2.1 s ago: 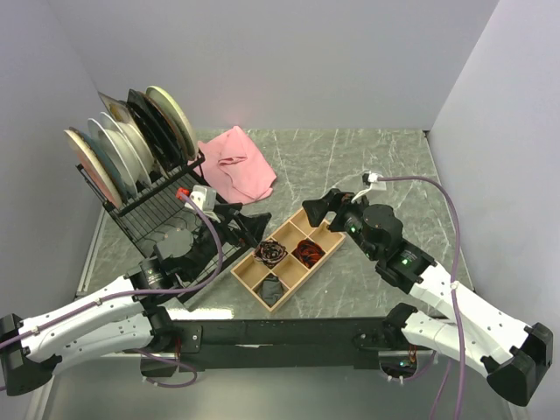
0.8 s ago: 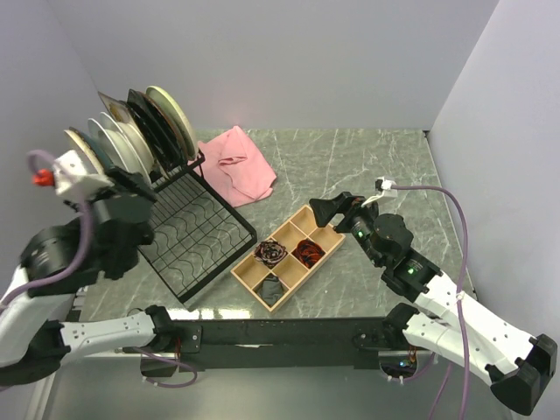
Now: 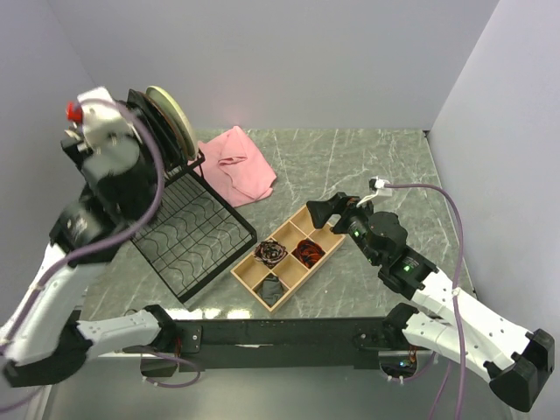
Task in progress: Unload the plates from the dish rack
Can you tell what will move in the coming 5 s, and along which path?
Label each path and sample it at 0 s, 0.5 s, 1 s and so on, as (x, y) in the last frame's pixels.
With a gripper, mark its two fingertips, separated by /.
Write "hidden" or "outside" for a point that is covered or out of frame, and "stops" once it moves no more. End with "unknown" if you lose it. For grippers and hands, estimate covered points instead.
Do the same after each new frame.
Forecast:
robot's left gripper: (97, 143)/(135, 128) (82, 164)/(111, 148) (79, 179)/(104, 162) (76, 181)/(98, 165) (84, 182)/(104, 169) (84, 181)/(100, 170) (85, 180)/(101, 169) (89, 188)/(107, 176) (92, 189)/(109, 178) (86, 181)/(105, 172) (86, 173)/(102, 166)

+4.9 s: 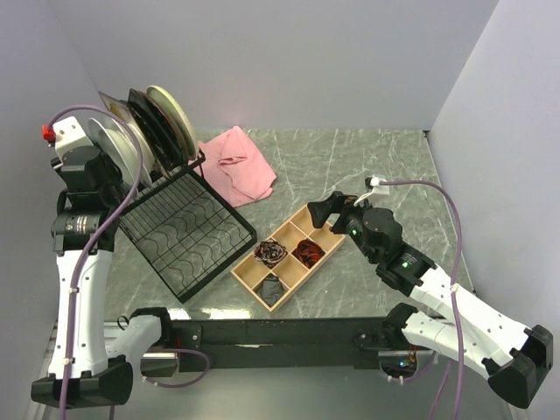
pink and cream plate: hidden hidden hidden hidden (91, 167) (88, 165) (84, 164) (79, 164) (73, 168) (59, 160) (57, 120)
robot's left gripper: (85, 174)/(102, 166) (87, 169)/(100, 163) (92, 164)/(98, 161) (89, 159)/(95, 157) (80, 146)/(86, 144) (77, 143)/(83, 141) (73, 141)/(79, 138) (66, 137)/(72, 134) (58, 141)/(64, 138) (43, 128)/(50, 125) (43, 82)/(50, 80)

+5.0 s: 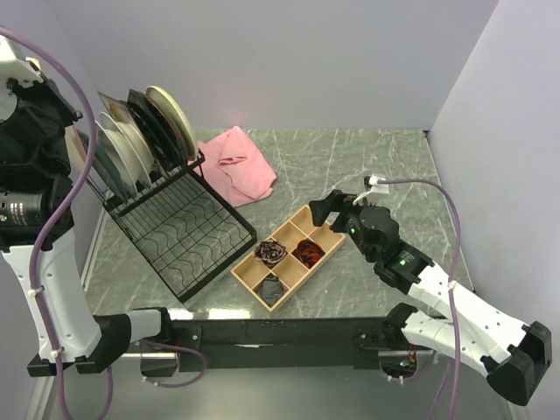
pink and cream plate: (57, 120) (69, 92) (103, 84) (174, 72) (234, 106) (272, 162) (292, 187) (293, 189) stops
robot's left gripper: (43, 81)/(51, 79) (56, 58)/(64, 57) (93, 54)/(101, 55) (195, 62)/(200, 66) (265, 108)/(269, 112) (304, 175)/(306, 178) (318, 197)/(320, 200) (321, 203)/(322, 206) (320, 203)/(322, 206) (324, 210)/(325, 213) (325, 196)/(334, 216)
robot's right gripper: (311, 202)/(338, 204) (310, 201)/(337, 203) (309, 200)/(336, 203) (313, 190)/(340, 195) (355, 158)/(376, 173) (339, 146)/(354, 158) (330, 158)/(344, 169) (328, 164)/(341, 176) (329, 162)/(342, 172) (324, 188)/(325, 189) (321, 181)/(323, 183)

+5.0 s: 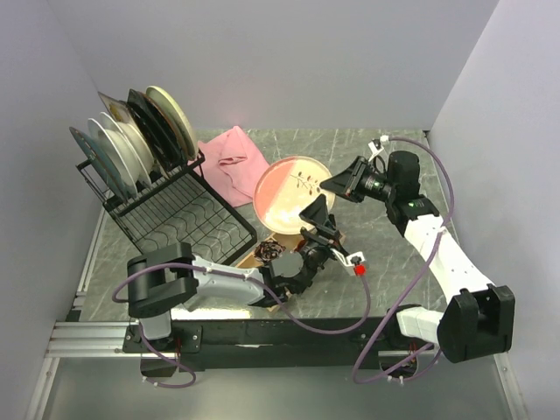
pink and cream plate: (294, 195) (317, 145) (361, 151) (392, 153) (397, 143) (394, 148) stops
robot's left gripper: (325, 196)/(334, 215) (321, 201)/(342, 233) (274, 219)/(298, 238) (260, 222)/(285, 239) (254, 222)/(279, 237) (250, 221)/(276, 236) (254, 214)/(283, 223) (199, 148)/(234, 141) (95, 144)/(124, 121) (75, 161)/(93, 146) (86, 162)/(98, 152)
robot's right gripper: (321, 183)/(323, 185) (345, 141)/(346, 143) (394, 144)/(395, 147) (414, 154)/(414, 157) (415, 146)/(415, 154) (415, 161)/(416, 175) (406, 135)/(418, 160) (346, 158)/(369, 173) (338, 191)/(362, 198) stops

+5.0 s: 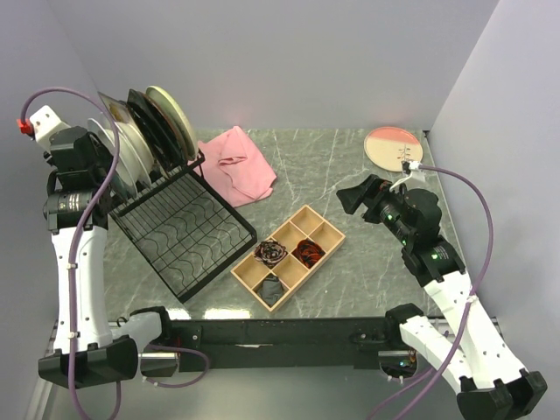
dark teal plate: (101, 165) (101, 165) (94, 161) (86, 158) (76, 152) (71, 124) (70, 102) (85, 79) (151, 101) (240, 143) (298, 180)
robot's left gripper: (87, 162)/(99, 152) (95, 156)/(99, 153) (94, 152)/(98, 150) (70, 132)/(74, 130) (72, 129)/(75, 128) (72, 107)/(75, 106) (73, 88)/(77, 87) (75, 61)/(80, 61) (186, 55)/(189, 57) (302, 150)/(304, 153) (328, 194)/(329, 196)
robot's right gripper: (339, 191)/(363, 197) (340, 191)/(363, 197) (340, 190)/(364, 196) (340, 190)/(364, 196) (340, 190)/(364, 195) (341, 189)/(366, 195) (341, 189)/(366, 195) (342, 188)/(367, 194) (343, 187)/(368, 193) (363, 161)/(381, 175) (345, 153)/(357, 163)

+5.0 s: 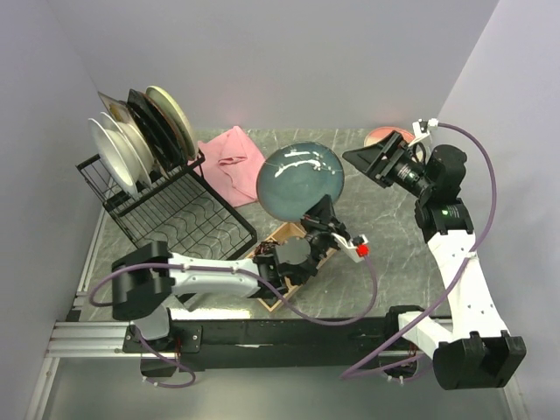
dark teal plate: (300, 182) (307, 187) (305, 195) (303, 183) (311, 150) (325, 145) (331, 149) stops
robot's left gripper: (329, 196)/(330, 198) (336, 202)/(337, 204) (335, 202)/(341, 213) (331, 201)/(346, 221) (309, 201)/(339, 227) (257, 215)/(288, 233) (243, 216)/(274, 233) (245, 218)/(275, 235) (243, 218)/(274, 235) (236, 212)/(268, 223) (164, 157)/(196, 147)
robot's right gripper: (344, 154)/(356, 164) (338, 168)/(344, 172) (337, 180)/(337, 180) (336, 172)/(336, 172) (344, 137)/(345, 138) (352, 143)/(352, 143) (357, 150)/(357, 150) (358, 133)/(363, 139) (367, 123)/(374, 132) (337, 128)/(348, 135) (313, 186)/(340, 190)

